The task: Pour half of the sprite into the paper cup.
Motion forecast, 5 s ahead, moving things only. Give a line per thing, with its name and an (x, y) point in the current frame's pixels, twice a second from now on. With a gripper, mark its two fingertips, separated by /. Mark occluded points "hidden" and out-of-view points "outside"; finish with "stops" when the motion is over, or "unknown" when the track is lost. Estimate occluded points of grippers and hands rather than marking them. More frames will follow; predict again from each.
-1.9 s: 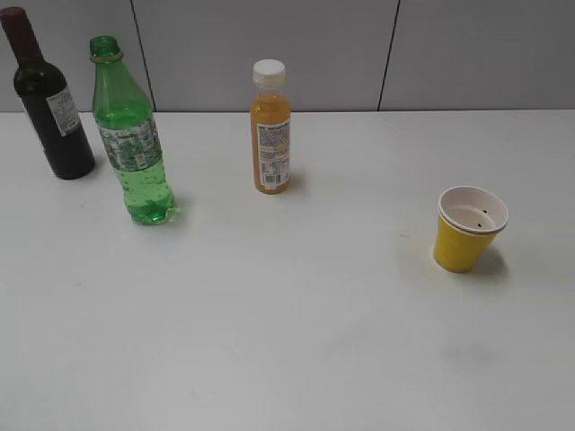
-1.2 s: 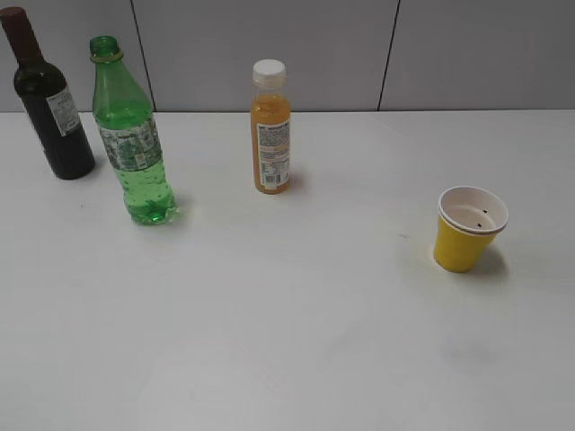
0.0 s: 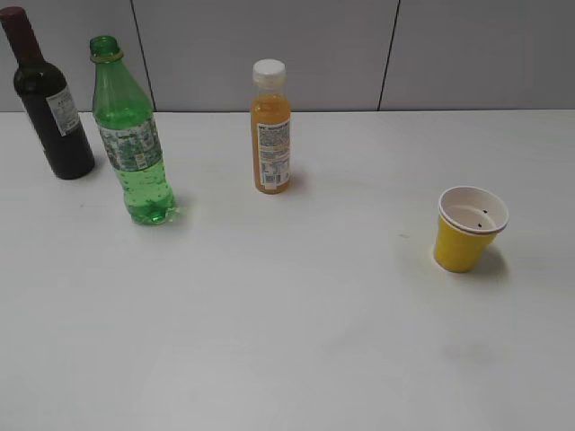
robot's right gripper: outside outside outside outside (520, 216)/outside (490, 231)/(547, 223) (480, 239)/(535, 234) (470, 255)/(527, 250) (464, 285)/(520, 282) (453, 270)/(507, 269) (443, 249)/(495, 249)

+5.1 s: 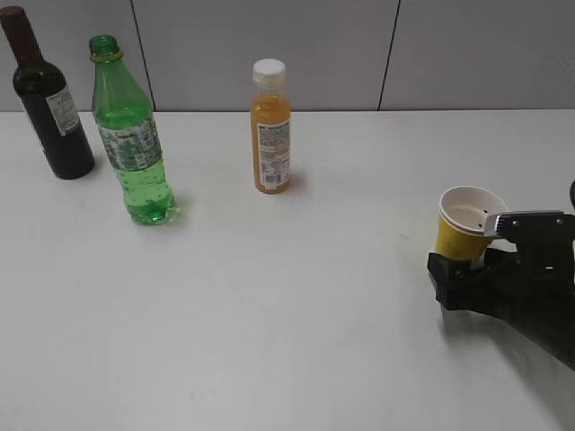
yellow paper cup: (468, 229) (468, 229) (468, 229) (468, 229) (468, 229) (470, 227) (440, 228) (371, 225) (291, 218) (261, 241) (254, 254)
robot's right gripper: (442, 259)/(493, 259) (438, 261)/(488, 260) (435, 256)/(483, 255) (434, 249)/(479, 249) (434, 246)/(477, 246) (440, 246)/(474, 246) (420, 244)/(453, 237) (329, 240)/(350, 216) (257, 247)/(272, 217) (224, 269)/(235, 236) (232, 282)/(242, 251)

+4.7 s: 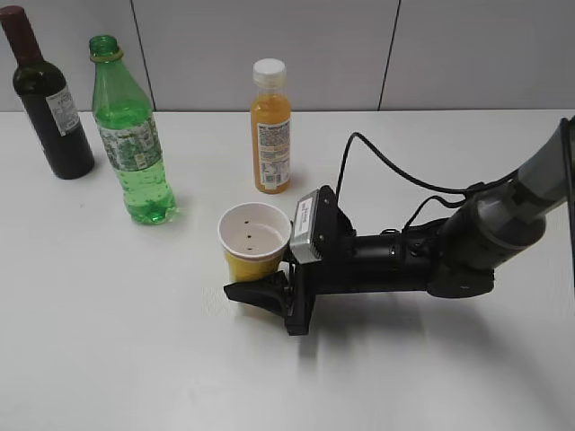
robot's right gripper: (227, 279)/(238, 247) (231, 290)/(241, 257) (234, 294)/(247, 249) (273, 297)/(285, 251) (323, 239)/(341, 197) (390, 151)/(430, 131) (462, 110)/(513, 104) (481, 100)/(535, 101) (512, 129)/(570, 129) outside outside

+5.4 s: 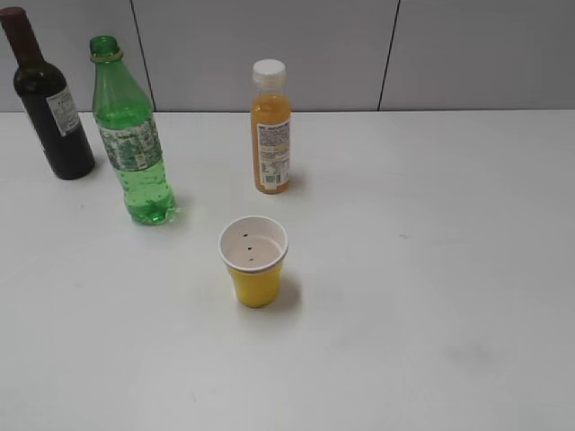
robot's left gripper: outside outside outside outside outside outside outside outside outside outside outside/(29, 85)

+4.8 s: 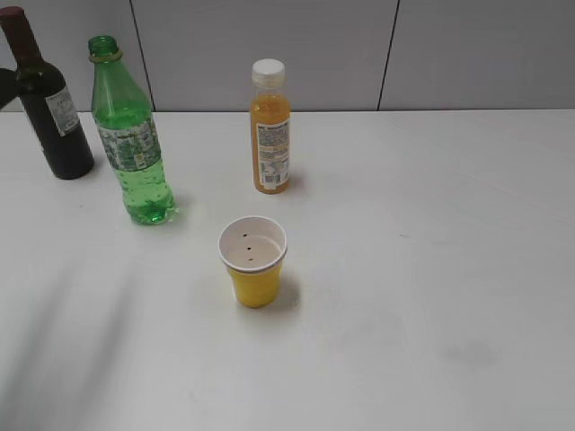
green Sprite bottle: (130, 136) (130, 136) (130, 136) (130, 136) (130, 136) (130, 136) (130, 136) (131, 135) (134, 133) (131, 132) (96, 126)
robot's left gripper: outside/(4, 74) (10, 106)/(66, 116) (63, 141)/(113, 150) (74, 159)/(129, 168) (92, 145)/(144, 155) (118, 136)/(167, 146) (128, 140)/(175, 151) (131, 132)/(176, 142) (138, 128)/(174, 137) (138, 128)/(171, 136) (86, 118)/(126, 129)

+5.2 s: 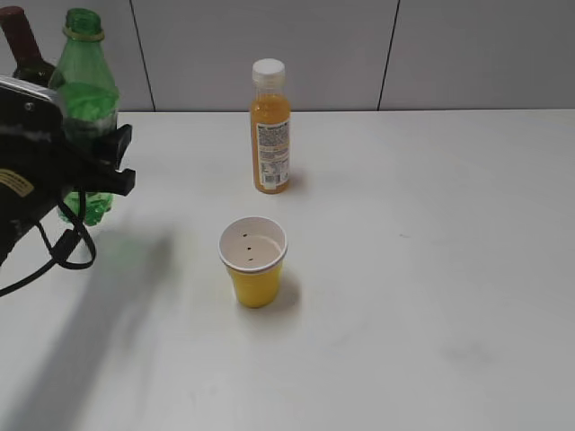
green Sprite bottle: (85, 124) (102, 140) (104, 146) (103, 152) (101, 160) (96, 170) (115, 205) (116, 206) (115, 202) stops
robot's left gripper: (81, 115)/(124, 130) (94, 125)/(138, 151) (94, 129)/(132, 161) (95, 127)/(129, 163) (97, 126)/(127, 164) (85, 136)/(112, 175) (117, 171)/(136, 210) (116, 178)/(132, 217) (116, 165)/(132, 204) stops

